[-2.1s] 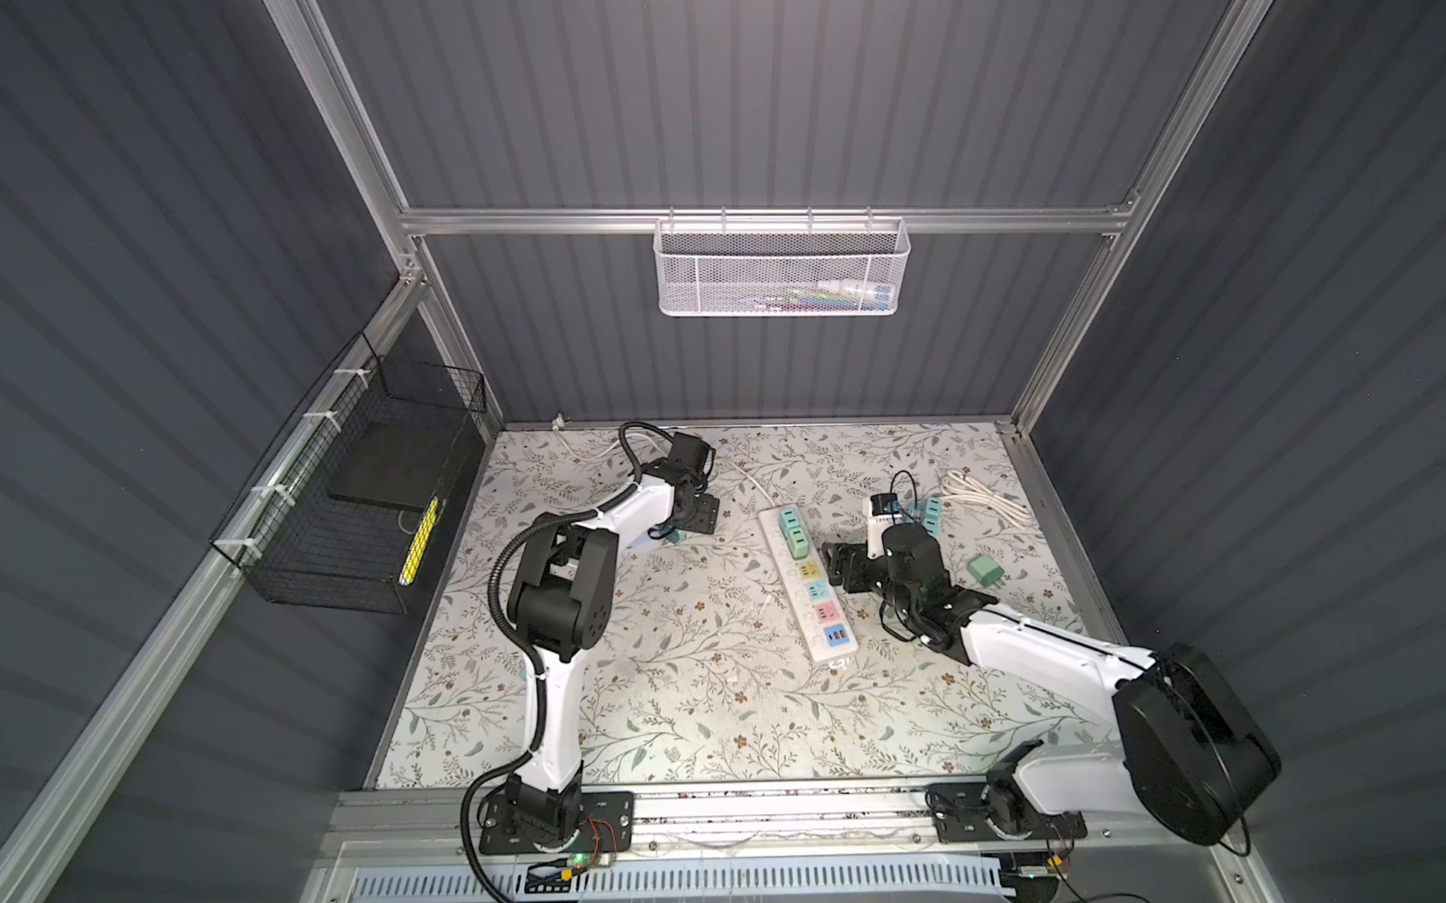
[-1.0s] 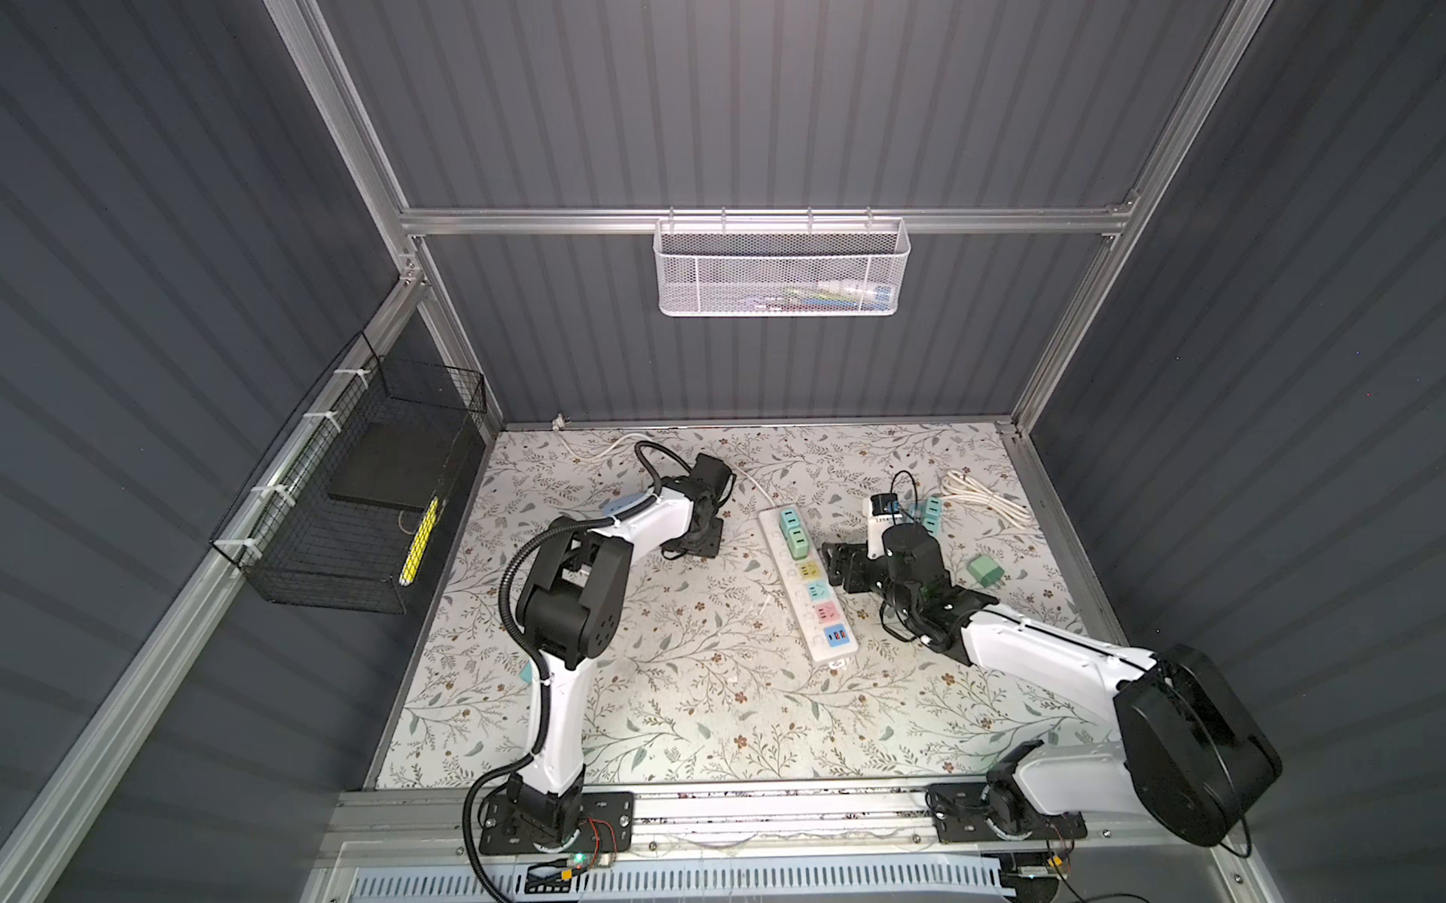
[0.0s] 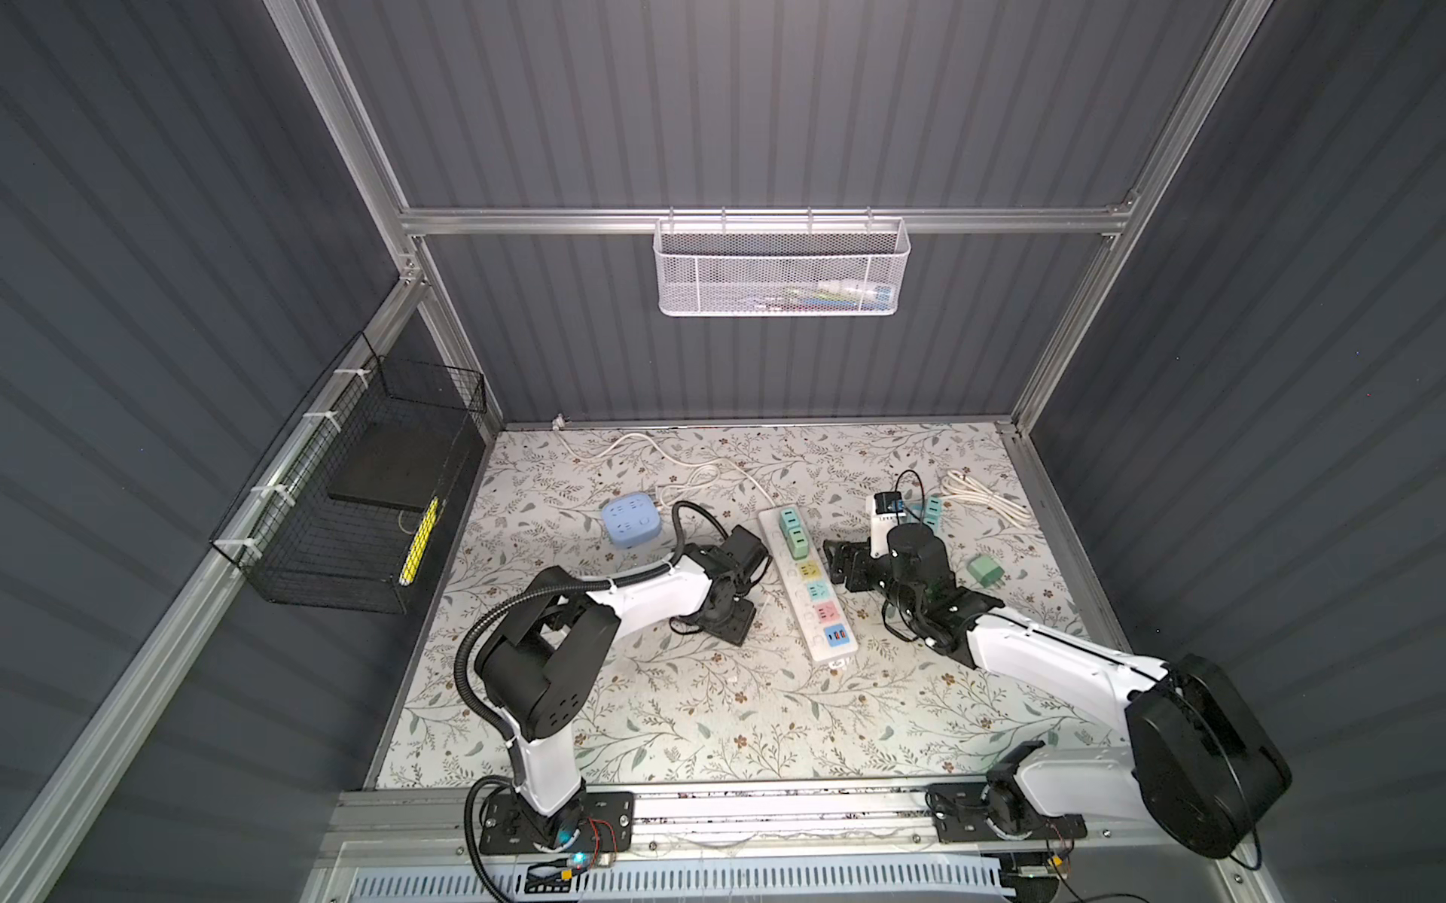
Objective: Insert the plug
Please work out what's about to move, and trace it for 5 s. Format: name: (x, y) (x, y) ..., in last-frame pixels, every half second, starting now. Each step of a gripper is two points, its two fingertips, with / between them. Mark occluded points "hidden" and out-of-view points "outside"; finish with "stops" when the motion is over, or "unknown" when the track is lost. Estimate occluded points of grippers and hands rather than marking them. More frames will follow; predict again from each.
teal plug adapter: hidden hidden hidden hidden hidden (792, 580) (795, 580) (799, 577) (816, 562) stops
robot's left gripper: (707, 619)/(740, 633) (709, 619)/(737, 631) (711, 611)/(737, 623) (714, 615)/(734, 624) (753, 586)/(772, 600) (783, 565)/(801, 581) (787, 566)/(805, 584) (777, 562)/(810, 593) (688, 574)/(745, 583) (666, 595)/(723, 593) (672, 584)/(730, 588)
robot's right gripper: (825, 544)/(865, 541) (825, 543)/(865, 541) (825, 543)/(865, 540) (825, 543)/(865, 541) (810, 545)/(845, 539) (795, 564)/(819, 558) (786, 571)/(798, 569) (789, 569)/(798, 567) (817, 559)/(830, 556) (811, 557)/(824, 553) (805, 557)/(818, 554)

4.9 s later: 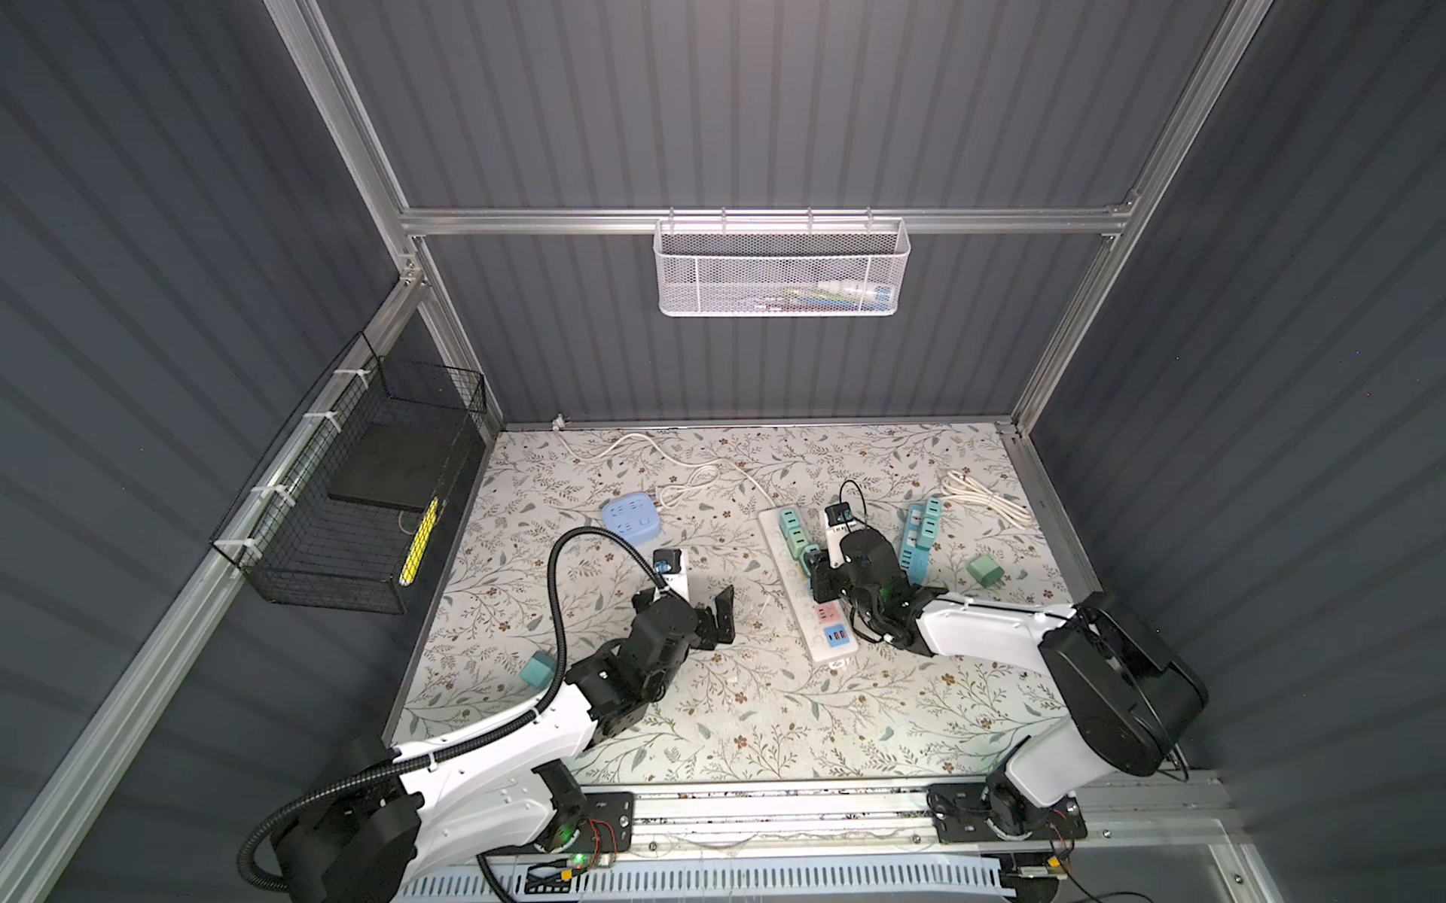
robot's right gripper: (805, 558)/(818, 554) (803, 561)/(816, 558) (800, 561)/(814, 557) (795, 559)/(810, 556) (788, 537)/(821, 529) (801, 551)/(833, 545) (828, 538)/(868, 538) (933, 602)/(973, 626) (934, 621)/(965, 643) (930, 620)/(959, 640) (932, 621)/(953, 636)

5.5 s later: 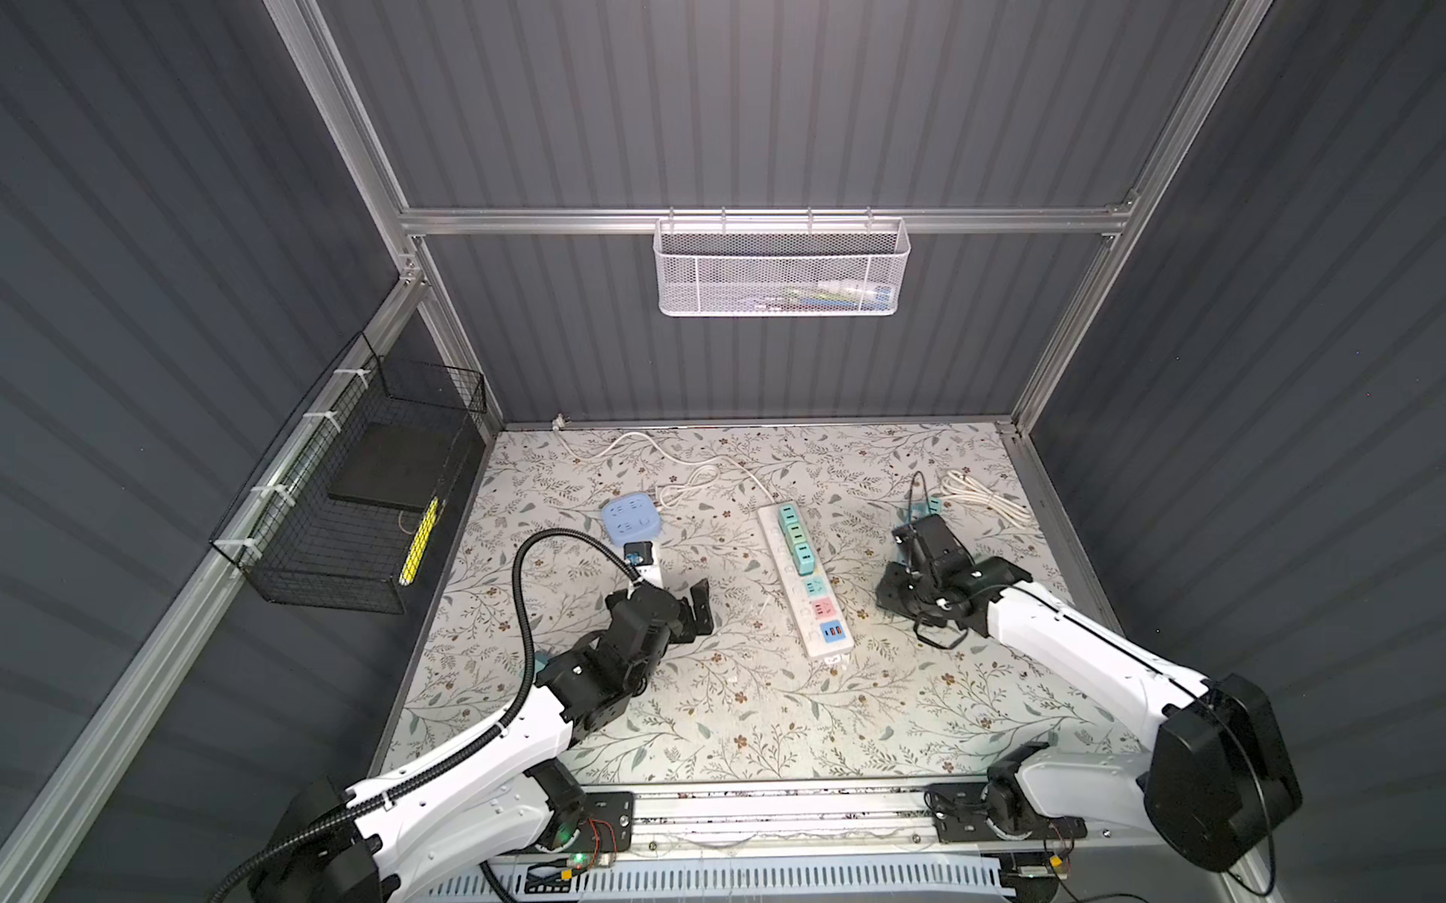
green plug adapter: hidden hidden hidden hidden (737, 605) (741, 603) hidden hidden hidden hidden (807, 591)
robot's left gripper: (646, 586)/(705, 583) (607, 603)/(666, 585) (602, 613)/(660, 593) (602, 614)/(661, 594) (608, 606)/(668, 591) (669, 579)/(725, 584) (721, 589)/(753, 607) (725, 600)/(749, 621) (732, 602)/(748, 617) (756, 602)/(773, 619) (789, 585)/(807, 604)
robot's right gripper: (880, 591)/(903, 601) (751, 586)/(774, 587) (742, 599)/(765, 602) (733, 607)/(766, 616) (728, 587)/(760, 599) (796, 544)/(849, 545) (835, 550)/(857, 551) (838, 550)/(858, 552) (839, 549)/(859, 551) (831, 559)/(843, 560) (808, 592)/(820, 590)

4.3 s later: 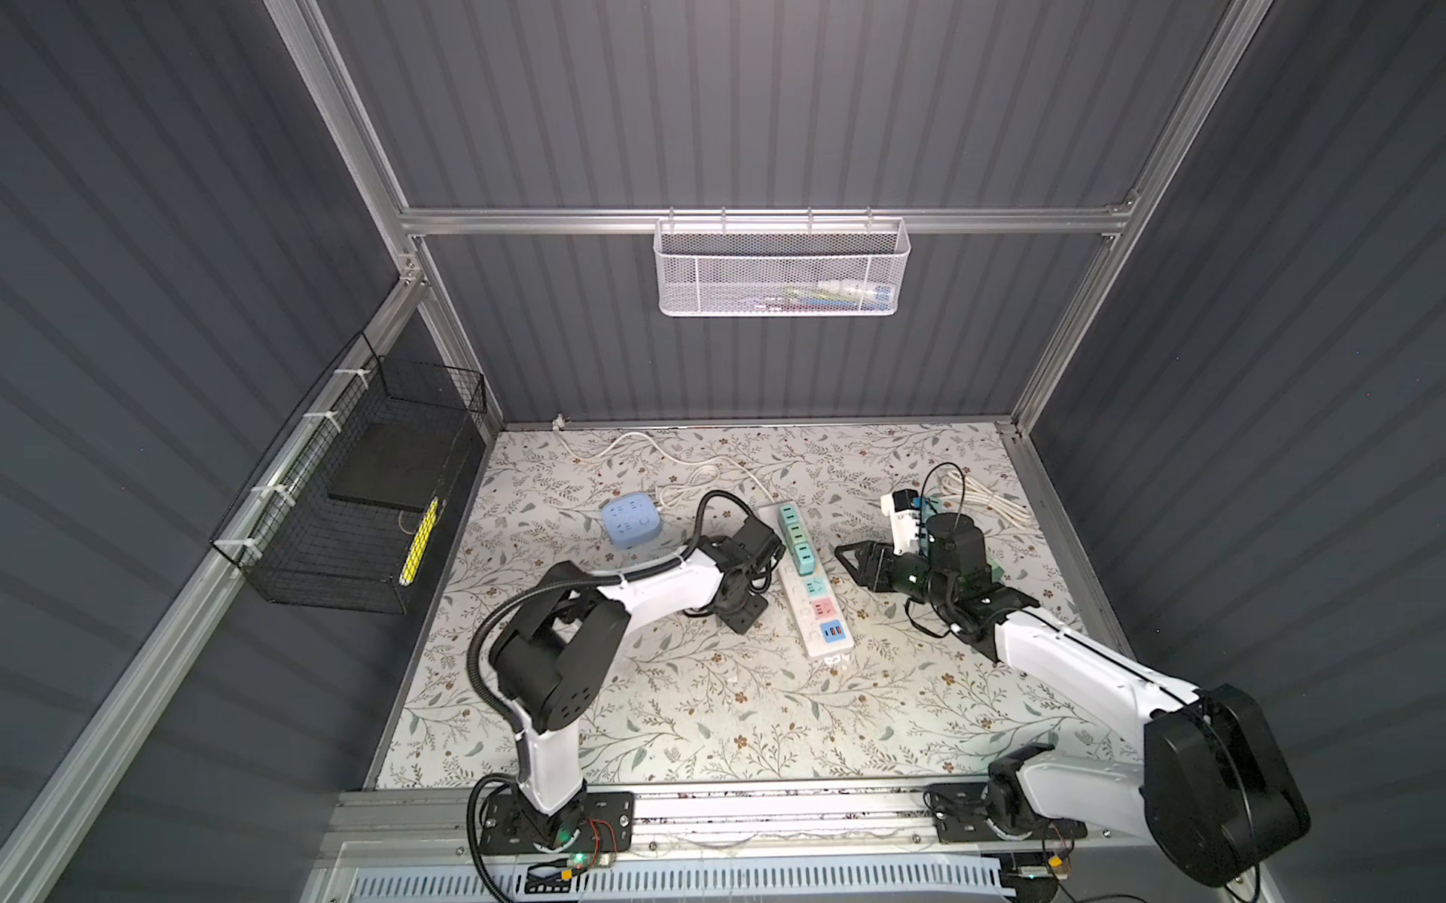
robot's left gripper: (732, 604)/(749, 619) (784, 591)/(801, 609) (790, 587)/(807, 606) (788, 589)/(805, 608) (739, 568)/(786, 598) (654, 600)/(711, 590) (645, 603)/(702, 589) (639, 601)/(696, 585) (634, 606)/(691, 591) stops
robot's right gripper: (836, 552)/(854, 553) (817, 585)/(828, 584) (798, 585)/(809, 583) (794, 593)/(802, 592) (809, 581)/(820, 579) (819, 581)/(832, 578) (816, 581)/(829, 578) (813, 582)/(826, 578) stops

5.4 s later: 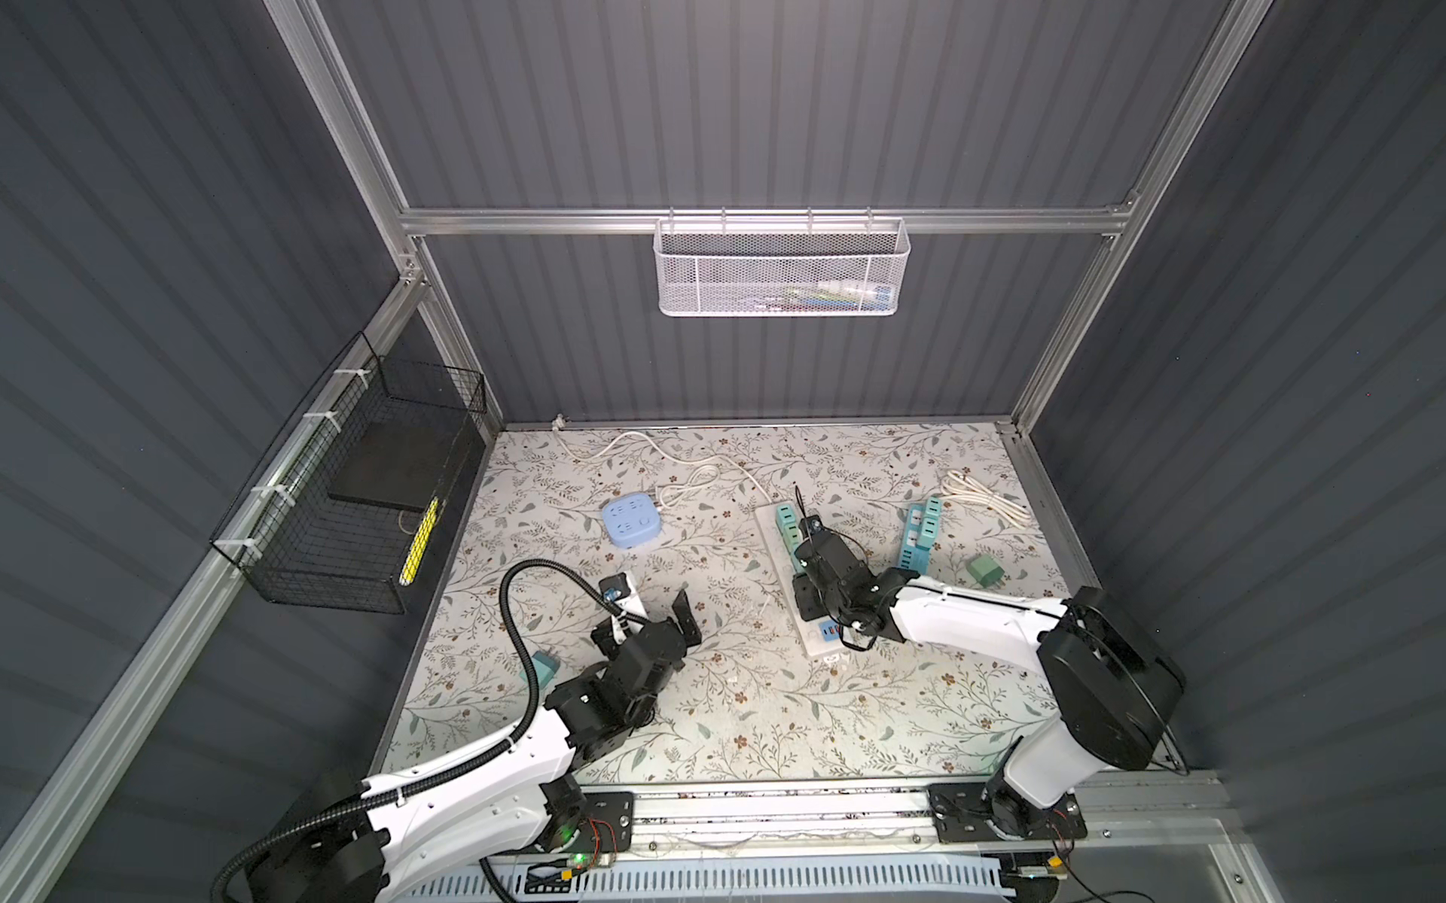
robot's left gripper: (626, 609)/(682, 593) (622, 609)/(679, 593) (624, 610)/(681, 596) (637, 599)/(694, 587) (644, 598)/(701, 589) (647, 594)/(705, 587) (652, 594)/(710, 589) (653, 594)/(710, 590) (650, 594)/(709, 591) (647, 592)/(706, 588) (633, 578)/(694, 571)
robot's right gripper: (798, 585)/(819, 579) (806, 558)/(834, 552) (813, 572)/(841, 567) (972, 524)/(1011, 546) (989, 546)/(1022, 577) (973, 542)/(1006, 572) (958, 552)/(988, 584) (970, 547)/(1004, 572) (965, 563)/(990, 577) (963, 558)/(985, 569) (926, 559)/(950, 566)

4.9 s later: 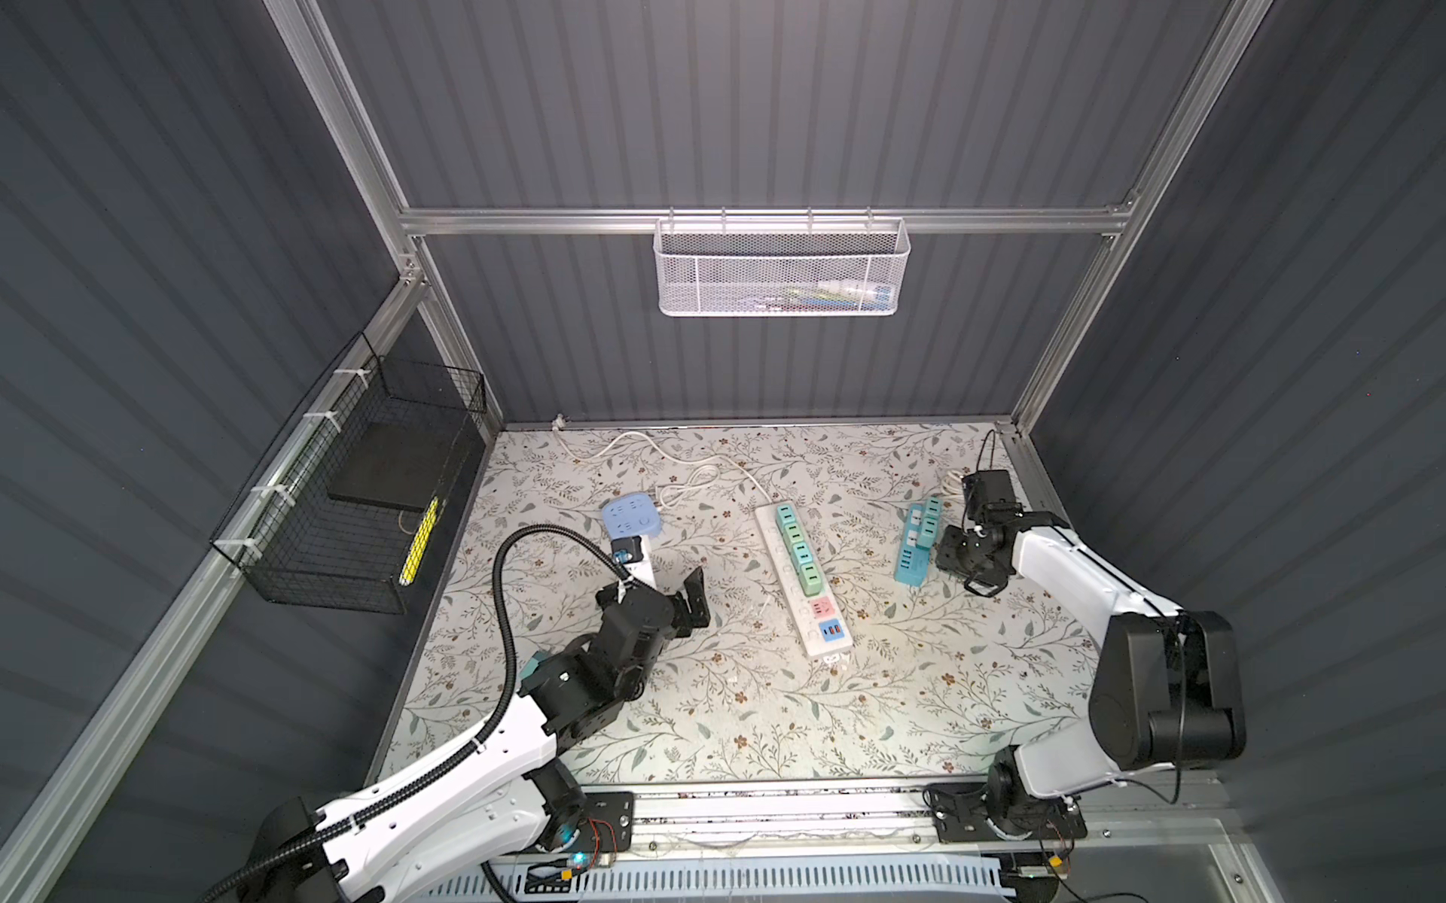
robot's left gripper: (638, 576)/(699, 571) (587, 572)/(652, 556) (587, 578)/(653, 563) (603, 578)/(668, 566) (603, 575)/(667, 559) (606, 580)/(669, 565) (625, 582)/(685, 570) (674, 588)/(730, 590) (715, 599)/(755, 610) (724, 607)/(751, 616) (735, 601)/(756, 610)
robot's right gripper: (943, 561)/(966, 570) (808, 585)/(832, 584) (745, 611)/(768, 608) (739, 609)/(762, 606) (732, 609)/(758, 605) (714, 617)/(746, 614) (741, 598)/(773, 598) (833, 584)/(870, 580) (831, 587)/(867, 583) stops

